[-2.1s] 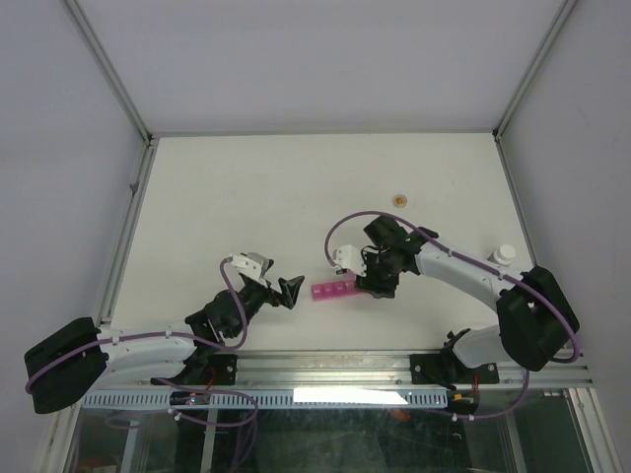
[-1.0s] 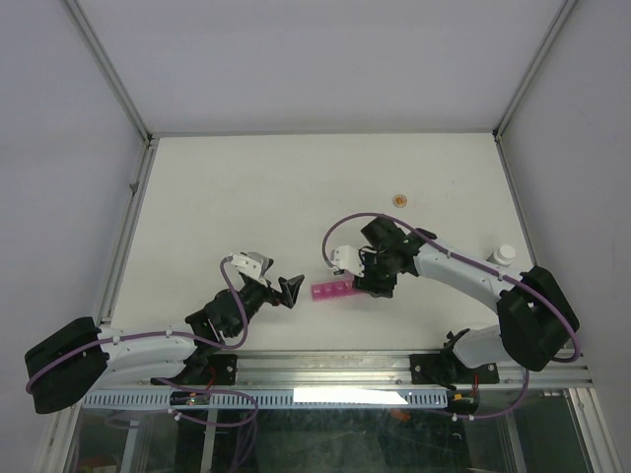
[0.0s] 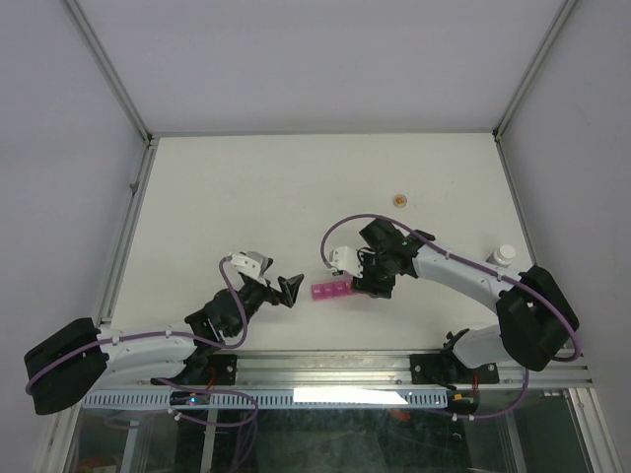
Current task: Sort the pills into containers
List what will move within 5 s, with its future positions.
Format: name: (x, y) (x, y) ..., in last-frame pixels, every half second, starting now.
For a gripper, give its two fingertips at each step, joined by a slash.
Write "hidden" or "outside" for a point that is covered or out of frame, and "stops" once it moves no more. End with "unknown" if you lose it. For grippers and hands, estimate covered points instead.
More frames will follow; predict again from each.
clear pill bottle: hidden (368, 248) (378, 239) (393, 228) (403, 222) (413, 218) (433, 206) (449, 195) (453, 193) stops
robot's left gripper: (272, 259)/(302, 273) (276, 255)/(304, 271) (310, 247)/(319, 266) (359, 238)/(376, 254) (359, 228)/(379, 244) (352, 225)/(374, 241) (378, 206)/(397, 214) (386, 192)/(410, 201) (386, 196)/(407, 201) (393, 196)/(412, 200) (403, 198)/(415, 201)
robot's right gripper: (372, 295)/(372, 277) (372, 283)/(375, 266) (374, 233)/(378, 215) (381, 247)/(383, 228) (387, 244)/(390, 226) (400, 233)/(406, 216) (413, 220)/(424, 206) (433, 202)/(448, 195) stops

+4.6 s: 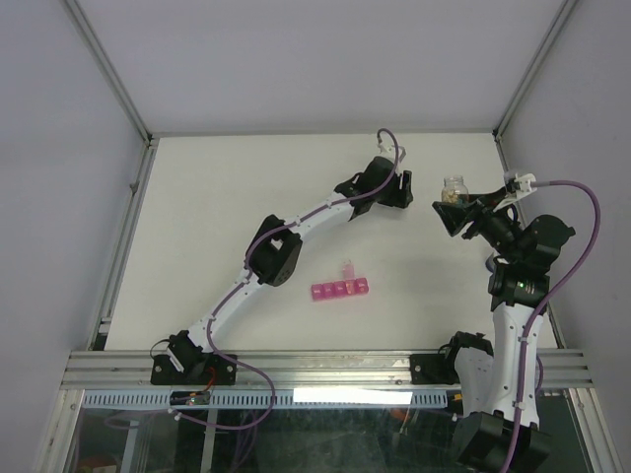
clear pill bottle: (455, 192) (456, 192) (456, 194) (457, 194) (465, 192) stops
robot's left gripper: (396, 195)/(412, 199) (405, 200)/(416, 202) (421, 215)/(430, 221) (433, 239)/(440, 246) (421, 235)/(435, 251) (433, 235)/(446, 251) (434, 235)/(447, 250) (436, 234)/(449, 246) (436, 234)/(448, 248) (424, 244)/(432, 254) (407, 260)/(418, 275)
robot's right gripper: (436, 201)/(451, 194) (437, 200)/(452, 194) (437, 202)/(452, 196) (438, 202)/(453, 196) (445, 202)/(460, 196) stops

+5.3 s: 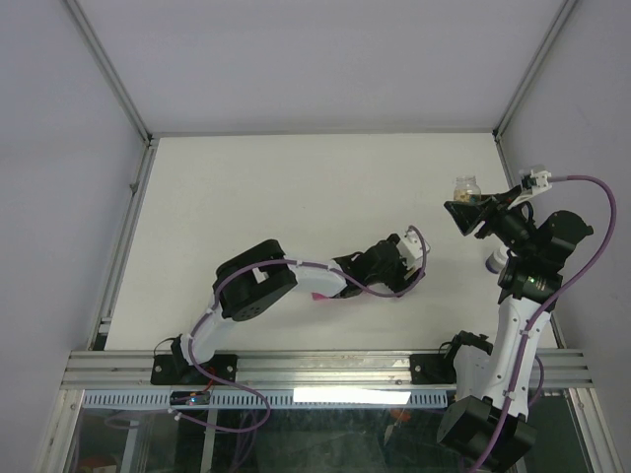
clear pill bottle: (466, 192) (466, 192) (466, 192) (466, 192) (465, 193) (419, 220) (395, 251) (391, 256) (390, 254) (391, 250) (391, 248)
small orange bottle cap: hidden hidden hidden hidden hidden (350, 249) (356, 252) (366, 244) (373, 243) (378, 240) (379, 238)
robot's left gripper: (399, 260)/(415, 281) (401, 256)/(417, 276) (403, 260)/(414, 273) (401, 264)/(409, 274) (383, 267)/(392, 276) (348, 246)/(353, 254) (354, 248)/(356, 255) (363, 238)/(366, 244) (370, 239)/(374, 244) (374, 235)/(381, 241) (373, 234)/(382, 239)
robot's right gripper: (448, 201)/(463, 195) (448, 201)/(463, 195) (448, 201)/(463, 195) (448, 201)/(463, 195) (447, 202)/(462, 196) (403, 234)/(411, 218) (381, 266)/(384, 244) (378, 270)/(380, 248) (375, 268)/(379, 247) (376, 262)/(381, 243) (377, 261)/(383, 242)

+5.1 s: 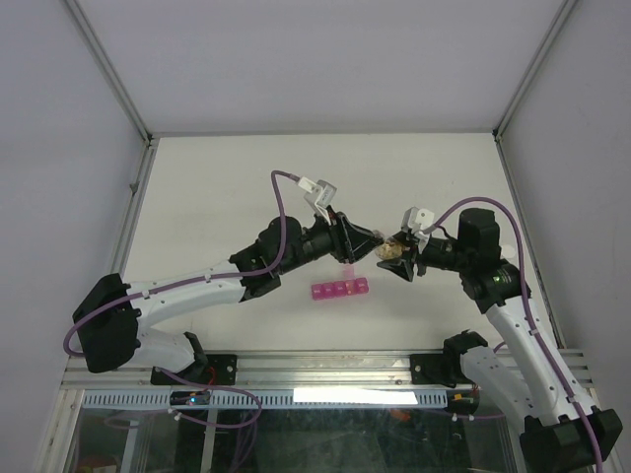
robot's left gripper: (374, 234)/(382, 240) (378, 239)/(384, 249) (384, 240)/(385, 252) (360, 233)/(370, 263) (351, 240)/(364, 255) (367, 225)/(387, 236) (379, 230)/(392, 237) (382, 231)/(392, 238) (384, 237)/(386, 248) (383, 227)/(385, 258) (346, 229)/(354, 256)

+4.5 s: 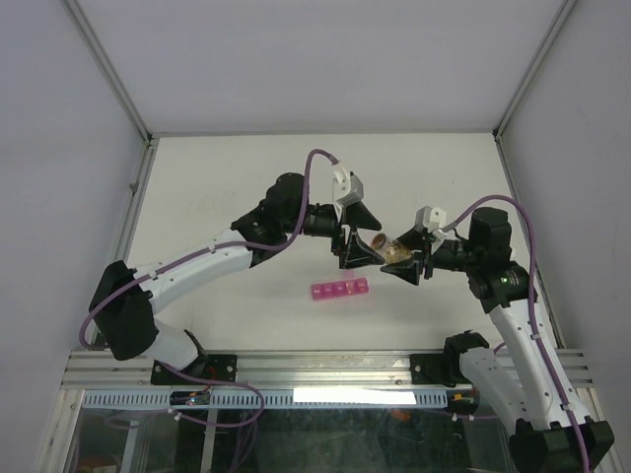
robot's left gripper: (381, 227)/(384, 259) (345, 231)/(354, 256) (365, 234)/(389, 248) (372, 235)/(392, 245) (378, 241)/(390, 247) (379, 242)/(388, 249) (386, 241)/(395, 250) (387, 246)/(387, 263) (375, 236)/(377, 276) (352, 243)/(362, 267) (375, 233)/(397, 250)

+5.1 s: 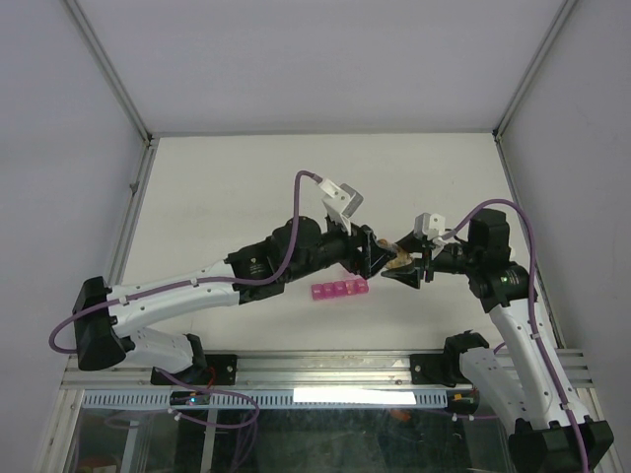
robot's left gripper: (377, 238)/(396, 253) (383, 244)/(392, 252) (386, 247)/(385, 262) (363, 223)/(370, 264) (348, 233)/(359, 261) (358, 242)/(375, 268) (373, 236)/(390, 253) (385, 243)/(393, 252) (388, 245)/(387, 265) (362, 230)/(371, 269) (369, 233)/(389, 252)

